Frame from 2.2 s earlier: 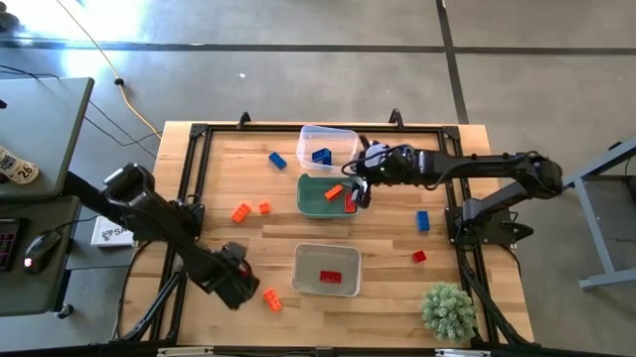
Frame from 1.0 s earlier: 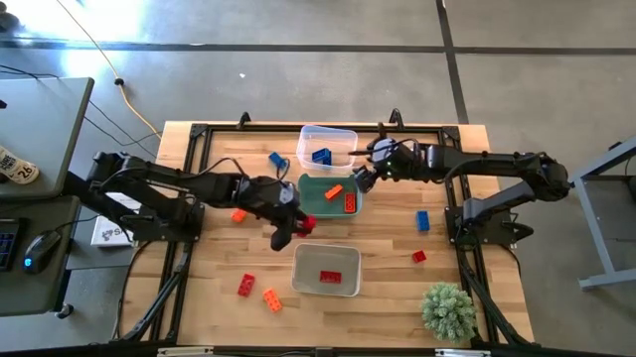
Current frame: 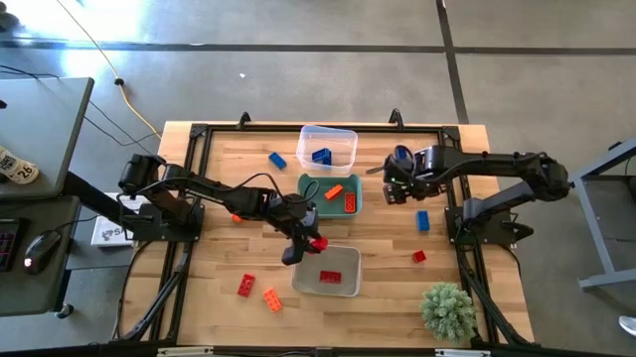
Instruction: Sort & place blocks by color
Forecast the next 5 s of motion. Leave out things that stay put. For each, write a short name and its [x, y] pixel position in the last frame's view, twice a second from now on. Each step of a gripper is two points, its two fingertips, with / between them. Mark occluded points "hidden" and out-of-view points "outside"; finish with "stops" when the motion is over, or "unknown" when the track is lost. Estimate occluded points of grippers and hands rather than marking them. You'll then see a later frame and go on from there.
red rectangular block: [318, 245] [323, 268] stops
blue rectangular block: [422, 220] [422, 220] hidden hidden [422, 220] [423, 220] [423, 220] [407, 210] [386, 187] [365, 162] [345, 137]
robot's left gripper: [322, 242]/[320, 252] [323, 242]/[319, 256] [333, 235]/[331, 252] [333, 232]/[331, 250] [333, 229]/[331, 247] [334, 226]/[332, 244] [320, 200]/[321, 217] [309, 171]/[312, 187] [300, 148]/[304, 163] [292, 138]/[300, 151] [277, 152]/[287, 162]
robot's right gripper: [401, 200]/[419, 196] [407, 212]/[425, 208] [417, 218]/[435, 213] [421, 220]/[439, 213] [419, 225]/[434, 216] [417, 224]/[432, 218] [418, 225]/[425, 223] [402, 216]/[409, 215] [381, 180]/[387, 179] [363, 141]/[368, 140] [340, 141]/[345, 138]

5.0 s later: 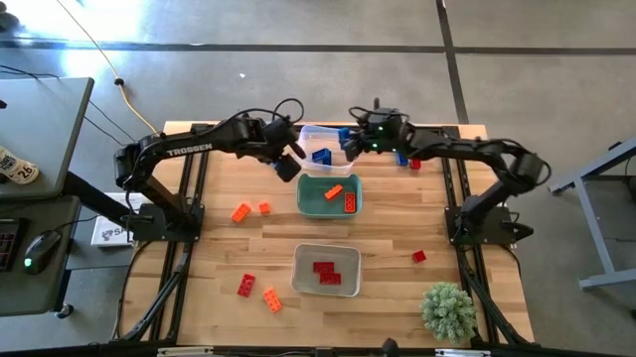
blue rectangular block: [345, 137] [338, 137] [336, 137] [337, 140] [339, 147] hidden hidden [341, 150] stops
orange rectangular block: [240, 212] [240, 212] [240, 212] [240, 212] [240, 212] [240, 212] [246, 208] [276, 190] [304, 183] [318, 186] [318, 196]
robot's left gripper: [277, 152]/[287, 162] [259, 182]/[269, 192] [240, 204]/[251, 214] [229, 213]/[240, 222] [232, 207]/[243, 216] [237, 212]/[244, 219] [243, 208]/[247, 213] [272, 187]/[275, 193] [310, 182]/[310, 188] [322, 187]/[323, 194] [322, 187]/[323, 197]
robot's right gripper: [340, 141]/[345, 138] [328, 146]/[332, 142] [332, 144]/[336, 140] [331, 145]/[338, 138] [330, 146]/[337, 139] [328, 145]/[335, 138] [334, 143]/[342, 136] [345, 156]/[354, 150] [357, 147]/[368, 144] [368, 143]/[380, 141] [385, 133]/[396, 132]

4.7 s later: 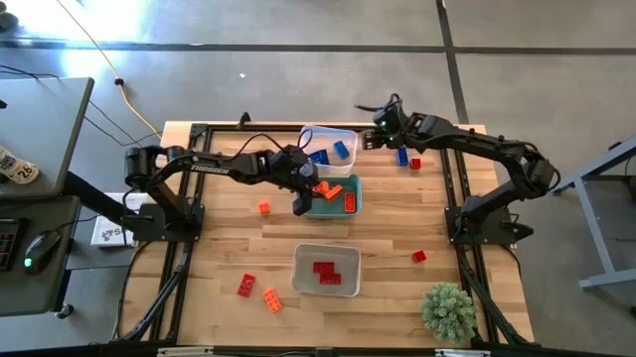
orange rectangular block: [320, 188] [316, 201] [314, 202] stops
blue rectangular block: [401, 156] [401, 156] [401, 156] [401, 156] [401, 156] [401, 156] [401, 156] [403, 156] [404, 157] [398, 148] [373, 134]
robot's left gripper: [322, 187]/[323, 195] [321, 183]/[323, 195] [326, 169]/[329, 182] [332, 156]/[336, 169] [332, 156]/[336, 169] [332, 156]/[336, 169] [332, 156]/[336, 169] [332, 156]/[336, 169] [332, 156]/[336, 170] [317, 159]/[321, 173] [281, 149]/[286, 163]
robot's right gripper: [374, 138]/[385, 136] [389, 132]/[400, 131] [395, 143]/[406, 140] [397, 148]/[408, 145] [397, 150]/[408, 147] [397, 151]/[409, 147] [396, 154]/[409, 150] [397, 157]/[410, 152] [400, 158]/[408, 155] [401, 153]/[406, 151] [368, 131]/[374, 130]

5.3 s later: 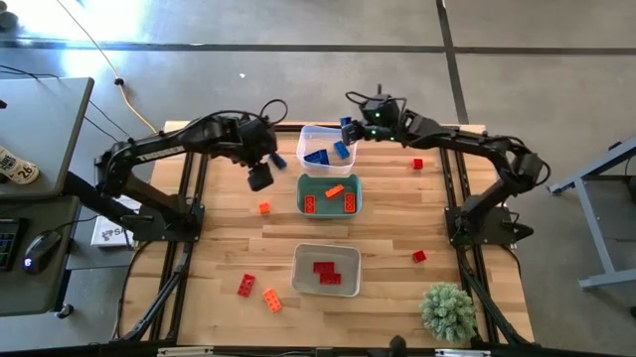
blue rectangular block: [347, 126] [336, 145] [337, 148] [336, 153] stops
red rectangular block: [246, 285] [246, 285] [246, 285] [246, 285] [246, 285] [246, 285] hidden hidden [258, 269] [275, 246] [296, 241]
robot's left gripper: [262, 155]/[267, 168] [253, 179]/[257, 193] [249, 194]/[254, 207] [239, 214]/[249, 225] [233, 245]/[245, 253] [234, 261]/[247, 266] [241, 271]/[254, 276] [240, 281]/[254, 285] [249, 277]/[254, 281] [270, 241]/[274, 247] [303, 237]/[304, 244]
robot's right gripper: [344, 127]/[349, 125] [334, 148]/[338, 146] [331, 147]/[340, 143] [326, 155]/[336, 151] [324, 157]/[332, 151] [323, 162]/[330, 156] [324, 164]/[332, 158] [326, 168]/[334, 161] [335, 169]/[342, 161] [348, 176]/[355, 170] [368, 202]/[380, 197]

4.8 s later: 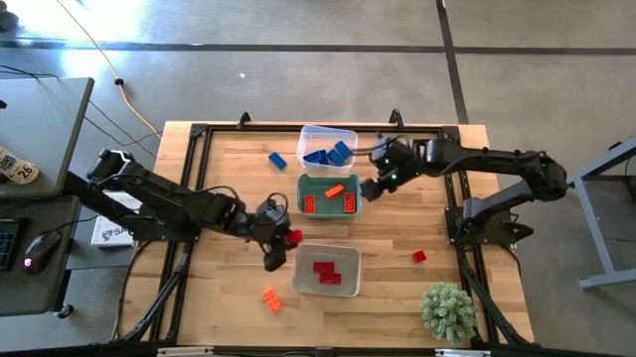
red rectangular block: [292, 238] [303, 248] [311, 256] stops
robot's left gripper: [294, 236]/[296, 243] [310, 246]/[308, 255] [317, 255]/[314, 264] [317, 253]/[314, 267] [314, 234]/[311, 248] [289, 167]/[291, 182] [265, 160]/[271, 171] [264, 185]/[268, 196] [268, 198]/[267, 210] stops
robot's right gripper: [361, 194]/[371, 189] [382, 209]/[397, 206] [400, 228]/[415, 223] [403, 233]/[418, 226] [404, 224]/[419, 218] [402, 212]/[417, 208] [397, 200]/[412, 197] [396, 187]/[411, 183] [400, 179]/[414, 174] stops

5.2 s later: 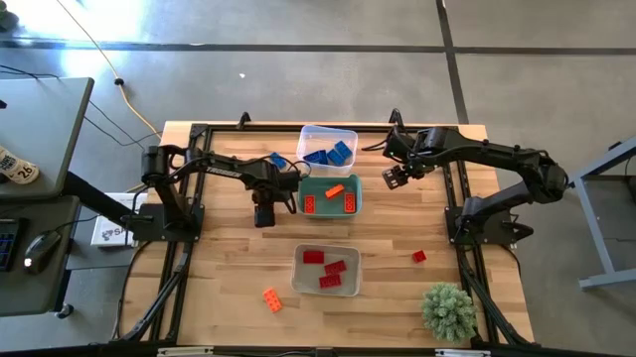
small orange square block: hidden hidden [318, 176] [322, 185] [322, 194] [320, 197] stops
robot's left gripper: [264, 204]/[265, 210] [272, 199]/[273, 205] [314, 175]/[315, 182] [325, 184]/[326, 191] [324, 184]/[328, 194] [331, 172]/[334, 186] [332, 161]/[334, 176] [325, 162]/[328, 177] [309, 157]/[311, 173] [284, 145]/[287, 161] [268, 128]/[272, 143]
robot's right gripper: [400, 178]/[414, 172] [397, 164]/[410, 157] [403, 140]/[416, 136] [403, 142]/[415, 138] [408, 154]/[420, 150] [412, 160]/[425, 157] [413, 166]/[426, 163] [415, 166]/[422, 164] [416, 166]/[422, 164] [392, 172]/[398, 170] [351, 200]/[356, 197]

